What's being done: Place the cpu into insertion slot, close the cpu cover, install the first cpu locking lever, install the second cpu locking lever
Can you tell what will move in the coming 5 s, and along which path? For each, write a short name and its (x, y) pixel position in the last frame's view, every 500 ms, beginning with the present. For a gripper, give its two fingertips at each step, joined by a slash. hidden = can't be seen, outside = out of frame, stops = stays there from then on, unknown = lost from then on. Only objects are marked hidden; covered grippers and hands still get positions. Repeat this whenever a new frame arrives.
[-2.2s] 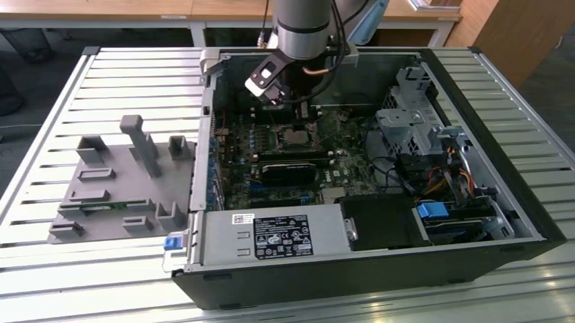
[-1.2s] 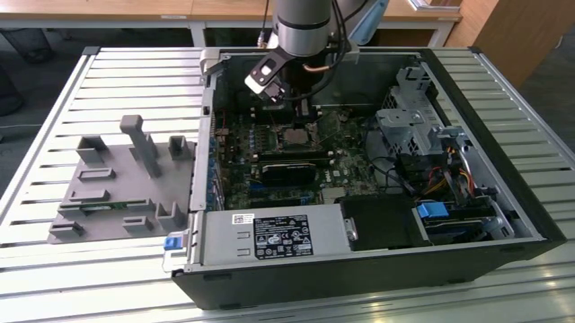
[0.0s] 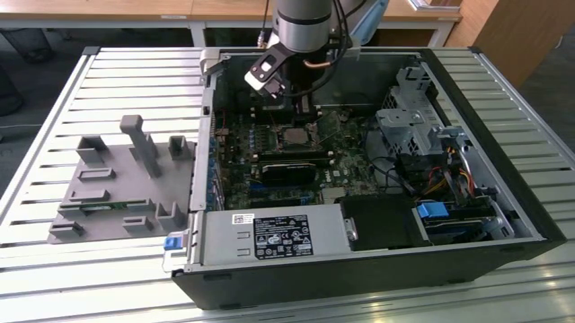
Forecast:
gripper: (300, 127)/(300, 127) (300, 126)/(300, 126) (300, 120)/(300, 119) (301, 114)/(301, 114) (306, 114)/(306, 114) (307, 109)/(307, 109) (310, 109)/(310, 109) (316, 109)/(316, 109) (317, 111)/(317, 111) (318, 115)/(318, 115) (322, 116)/(322, 116)

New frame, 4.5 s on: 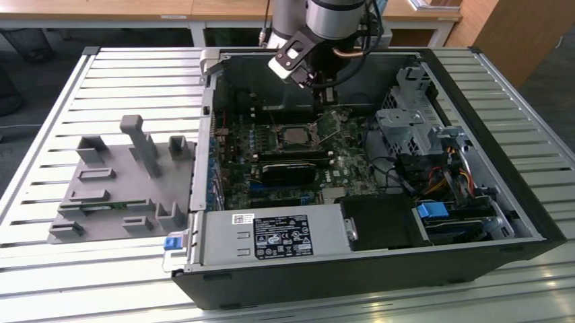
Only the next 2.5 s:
gripper: (318, 115)/(318, 115) (322, 116)/(322, 116) (330, 116)/(330, 116) (334, 116)/(334, 116) (339, 117)/(339, 117) (343, 117)/(343, 117)

